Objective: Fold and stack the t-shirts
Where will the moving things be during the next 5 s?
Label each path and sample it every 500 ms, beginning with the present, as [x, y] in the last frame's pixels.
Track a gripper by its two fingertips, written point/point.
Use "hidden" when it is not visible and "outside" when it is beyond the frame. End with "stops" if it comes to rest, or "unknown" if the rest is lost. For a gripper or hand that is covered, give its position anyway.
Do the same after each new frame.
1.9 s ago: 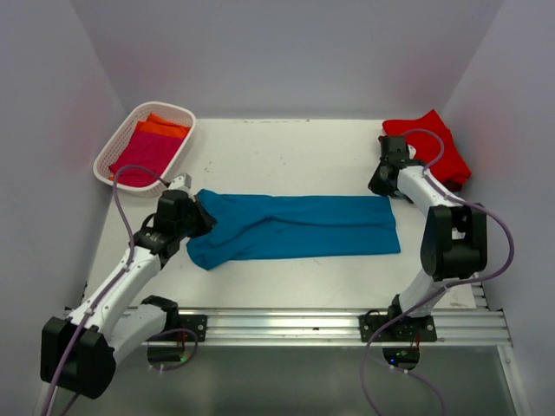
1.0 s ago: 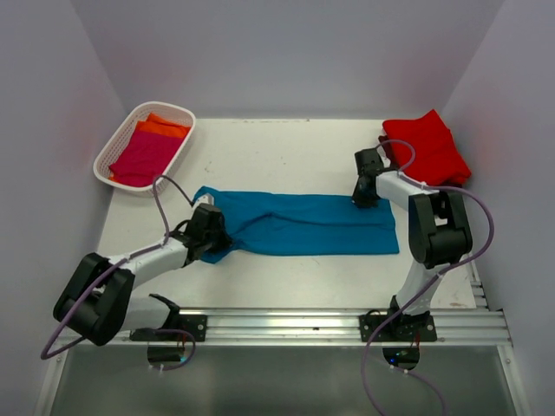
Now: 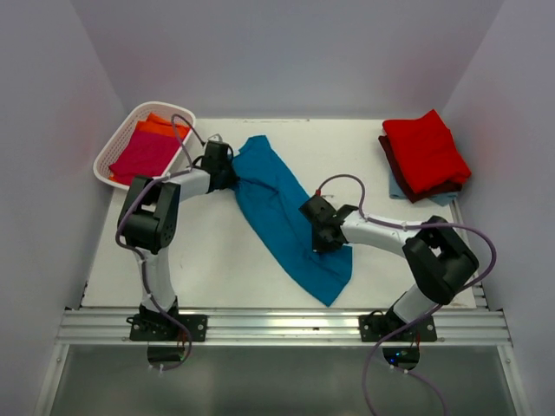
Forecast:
teal t-shirt: [290, 221] [280, 227] [279, 226] [279, 226] [283, 228] stops
robot's left gripper: [237, 180]/[237, 180] [252, 165]/[252, 165] [261, 154]/[261, 154] [258, 153]/[258, 153] [255, 150]/[255, 150] [248, 161]/[248, 161] [238, 184]/[238, 184] [232, 193]/[232, 193] [230, 197]/[231, 197] stops
robot's right gripper: [319, 252]/[319, 252] [300, 272]/[300, 272] [303, 287]/[303, 287] [306, 295]/[306, 295] [318, 301]/[318, 301] [292, 217]/[316, 217] [298, 148]/[315, 149] [290, 152]/[300, 154] [293, 176]/[303, 178] stops

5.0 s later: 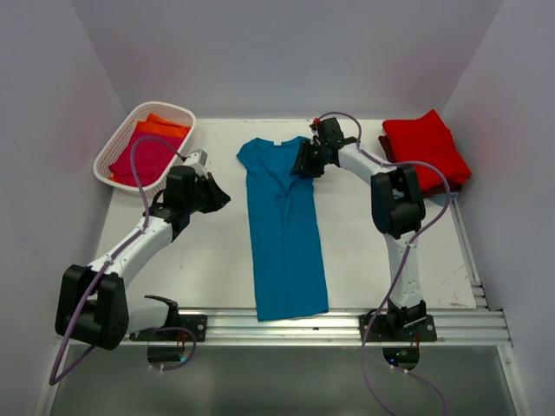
robot's left gripper: [230, 198]/[230, 198] [230, 198]/[230, 198] [229, 198]/[229, 198] [228, 200]/[228, 200] [228, 200]/[228, 200] [228, 200]/[228, 200] [228, 200]/[228, 200] [233, 190]/[233, 190] [245, 183]/[246, 183] [253, 262]/[264, 260] [250, 310]/[264, 307]
robot's right gripper: [291, 173]/[299, 176] [293, 175]/[294, 176] [292, 179]/[296, 180] [291, 181]/[291, 181] [272, 179]/[272, 179] [261, 184]/[261, 184] [256, 197]/[268, 196] [261, 184]/[273, 184] [303, 156]/[318, 160] [315, 233]/[331, 236] [317, 284]/[333, 286]

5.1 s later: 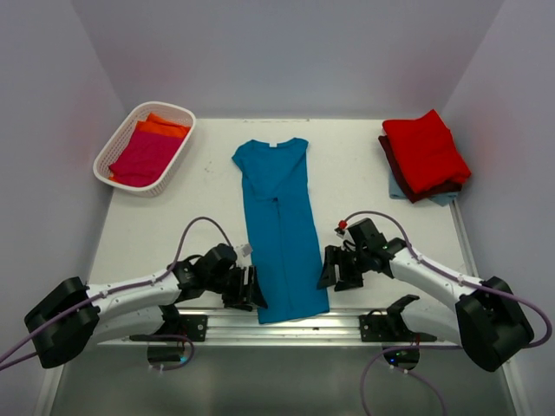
teal t-shirt: [282, 231] [282, 231] [282, 231] [282, 231] [282, 231] [282, 231] [282, 231] [282, 231] [280, 225] [279, 217] [279, 210]
robot's left gripper: [253, 310]/[267, 307] [264, 312]/[277, 311] [266, 313]/[277, 312] [257, 334]/[266, 333] [243, 337]/[254, 336] [248, 325]/[260, 324] [253, 319]/[264, 319] [263, 321]/[264, 321] [262, 311]/[262, 311] [260, 289]/[260, 289] [254, 265]/[254, 265]
robot's right gripper: [318, 287]/[334, 290] [320, 304]/[331, 308] [321, 306]/[330, 310] [321, 307]/[328, 310] [321, 307]/[328, 309] [321, 307]/[328, 309] [321, 307]/[328, 309] [324, 308]/[325, 308] [319, 296]/[319, 296] [314, 276]/[314, 276] [309, 253]/[309, 253]

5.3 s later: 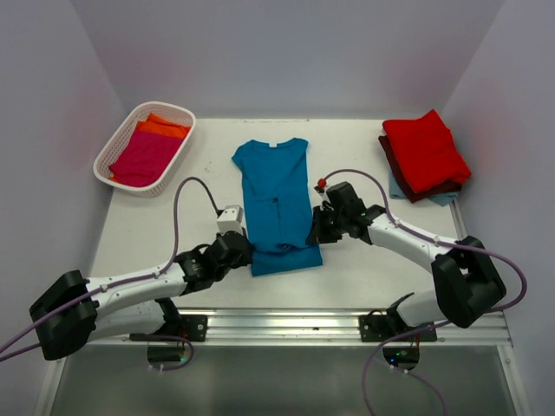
teal t-shirt: [278, 206] [278, 202] [277, 199] [277, 199] [277, 199] [277, 200] [277, 207] [278, 220] [279, 225] [276, 210] [276, 206]
robot's left gripper: [253, 246]/[253, 246] [251, 234]/[251, 234] [231, 199]/[256, 192] [236, 216]/[261, 213] [237, 252]/[259, 251] [249, 248]/[268, 247] [258, 260]/[273, 259] [262, 274]/[262, 274] [259, 269]/[259, 269] [249, 242]/[249, 242] [250, 219]/[250, 219]
robot's right gripper: [308, 241]/[308, 241] [308, 226]/[308, 226] [295, 189]/[318, 194] [308, 207]/[332, 211] [311, 241]/[329, 245] [307, 243]/[314, 245] [309, 253]/[312, 254] [313, 267]/[313, 267] [316, 266]/[316, 266] [306, 227]/[306, 227] [305, 211]/[305, 211]

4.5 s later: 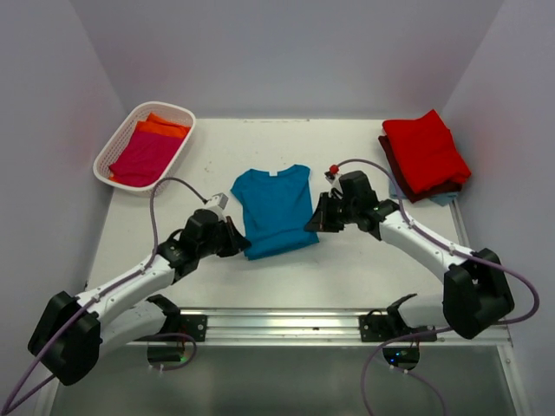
teal t-shirt: [276, 210] [276, 206] [274, 188] [273, 179] [274, 173] [274, 159] [273, 151] [274, 151] [280, 178] [282, 229] [283, 249]
robot's left gripper: [251, 244]/[251, 244] [250, 221]/[250, 221] [252, 196]/[252, 196] [251, 181]/[251, 181] [249, 180]/[249, 180] [234, 140]/[249, 129] [239, 154]/[253, 145] [272, 163]/[274, 162] [275, 190]/[276, 190] [282, 265]/[283, 265] [284, 218]/[284, 218]
robot's right gripper: [306, 229]/[306, 229] [306, 212]/[306, 212] [302, 185]/[302, 185] [303, 176]/[303, 176] [304, 169]/[304, 169] [287, 121]/[305, 130] [291, 141]/[306, 147] [287, 153]/[287, 153] [289, 189]/[289, 189] [297, 245]/[297, 245] [299, 247]/[299, 247]

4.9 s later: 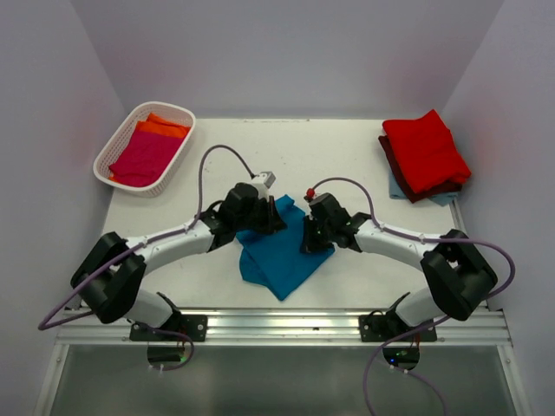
teal t-shirt: [283, 249] [283, 249] [283, 249] [283, 249] [283, 249] [282, 246] [272, 241] [268, 239] stops
robot's left gripper: [286, 226]/[286, 226] [261, 213]/[269, 212] [259, 215]/[268, 214] [248, 236]/[257, 234] [260, 238]/[267, 237] [263, 240]/[268, 238] [246, 231]/[249, 230] [268, 197]/[271, 196] [279, 215]/[279, 215] stops
robot's right gripper: [301, 250]/[301, 250] [286, 213]/[300, 211] [286, 212]/[294, 212] [285, 207]/[294, 207] [281, 207]/[282, 207] [279, 210]/[280, 210] [289, 208]/[291, 209] [299, 212]/[313, 214] [307, 233]/[323, 236] [290, 223]/[299, 226] [269, 240]/[273, 244]

